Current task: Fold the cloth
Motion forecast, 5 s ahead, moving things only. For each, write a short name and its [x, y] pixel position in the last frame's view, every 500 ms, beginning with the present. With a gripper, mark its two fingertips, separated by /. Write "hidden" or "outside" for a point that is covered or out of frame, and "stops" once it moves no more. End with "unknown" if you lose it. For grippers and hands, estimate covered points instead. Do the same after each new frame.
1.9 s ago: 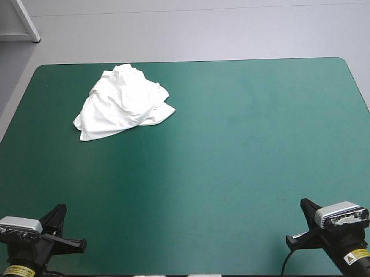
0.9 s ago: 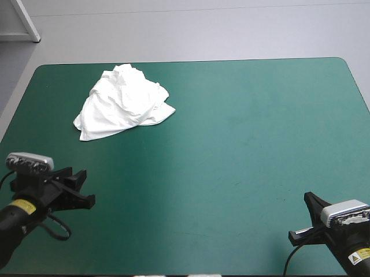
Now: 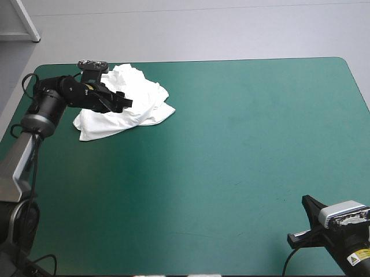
white T-shirt: [123, 104] [123, 104] [124, 104] [145, 112] [189, 135] [214, 148] stops
left gripper: [107, 91]/[123, 95] [128, 86]/[129, 98] [131, 104]/[134, 108] [145, 112]/[148, 115] [187, 135]/[190, 138] [202, 145]/[200, 152] [184, 140]/[171, 157] [164, 166]/[156, 180] [165, 170]/[160, 178] [166, 174]/[164, 177] [166, 174]/[164, 177]
right gripper: [303, 197]/[308, 195] [302, 199]/[307, 198] [303, 202]/[308, 201] [346, 174]/[352, 172] [342, 150]/[347, 148] [337, 137]/[345, 138] [330, 135]/[349, 144] [325, 135]/[345, 145] [316, 141]/[336, 149] [305, 150]/[322, 152] [284, 162]/[291, 152]

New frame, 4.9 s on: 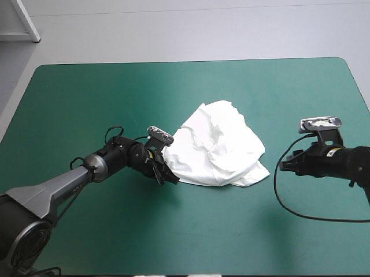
white T-shirt: [215, 147] [215, 147] [215, 147] [215, 147] [216, 150] [218, 157] [183, 132] [156, 181] [172, 184] [192, 177] [199, 165]
left gripper: [166, 174]/[164, 177] [166, 174]/[164, 177] [166, 174]/[164, 177] [166, 174]/[164, 177] [146, 145]/[146, 149] [102, 83]/[107, 87] outside outside [99, 56]/[103, 59] [143, 80]/[144, 85] [140, 70]/[139, 82]
right gripper: [289, 158]/[299, 151] [274, 171]/[272, 152] [265, 175]/[264, 157] [261, 171]/[261, 160] [282, 146]/[284, 141] [330, 98]/[334, 93] outside outside [296, 83]/[298, 78] [283, 95]/[284, 88] [296, 92]/[294, 78]

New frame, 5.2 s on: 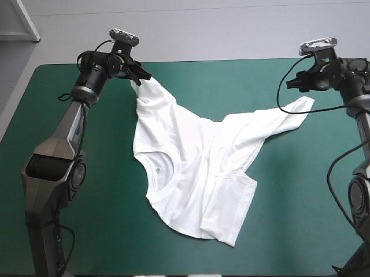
left gripper: [139, 65]/[136, 80] [124, 57]/[119, 76] [126, 123]/[119, 143] [134, 187]/[127, 207] [149, 192]/[143, 210] [158, 190]/[155, 200] [162, 189]/[161, 194] [162, 189]/[161, 194] [159, 185]/[157, 190] [152, 176]/[150, 181] [145, 167]/[143, 172]
right gripper: [302, 91]/[299, 73] [312, 90]/[310, 67] [312, 120]/[318, 105] [310, 133]/[322, 127] [309, 130]/[323, 126] [313, 134]/[318, 119] [317, 124]/[317, 105] [312, 107]/[312, 91] [305, 102]/[306, 89] [305, 94]/[305, 85] [304, 86]/[304, 81]

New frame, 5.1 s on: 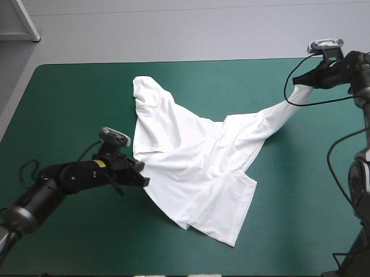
white T-shirt: [203, 156] [196, 182] [189, 207] [188, 209] [194, 177] [196, 163] stops
left gripper: [143, 164]/[141, 169] outside outside outside [119, 92]/[118, 96] [118, 86]/[117, 99] [97, 89]/[89, 95] [70, 142]/[61, 153] [83, 177]/[76, 195] [85, 164]/[85, 179] [87, 161]/[89, 172]
right gripper: [304, 84]/[304, 80] outside outside outside [302, 93]/[302, 89] [304, 90]/[303, 77] [311, 65]/[313, 53] [306, 75]/[317, 69] [298, 87]/[313, 81] [294, 89]/[317, 79] [294, 88]/[317, 78]

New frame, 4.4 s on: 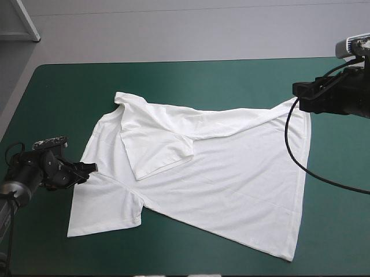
white T-shirt: [195, 164] [195, 164] [194, 164] [161, 159] [131, 154] stops
left gripper: [84, 166]/[83, 181] [87, 160]/[89, 174] [86, 163]/[86, 167] [52, 134]/[52, 138] [22, 107]/[22, 112] [27, 98]/[30, 111] [55, 80]/[69, 91] [111, 191]/[128, 208] [151, 226]/[159, 250] [164, 230]/[168, 242] [169, 222]/[170, 227]
right gripper: [294, 89]/[317, 79] [293, 88]/[317, 78] [295, 87]/[316, 78] [294, 87]/[313, 77] [293, 86]/[310, 77] [289, 87]/[311, 75] [291, 88]/[317, 74] [296, 85]/[322, 73] [294, 84]/[320, 72] stops

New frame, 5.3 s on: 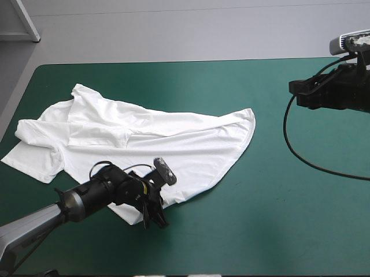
white T-shirt: [127, 149] [121, 145] [121, 145] [121, 145] [122, 142] [131, 119] [146, 96] [163, 112] [181, 128] [183, 104] [177, 62]
left gripper: [160, 200]/[160, 205] [133, 170]/[132, 174] [136, 170]/[134, 174] [137, 170]/[135, 175] [135, 160]/[133, 164] [110, 103]/[109, 108] [65, 39]/[65, 44] outside outside outside outside
right gripper: [290, 87]/[317, 77] [267, 107]/[260, 88] [249, 118]/[245, 104] [245, 120]/[242, 107] [246, 108]/[244, 104] [252, 62]/[252, 58] [267, 26]/[268, 21] outside outside outside outside

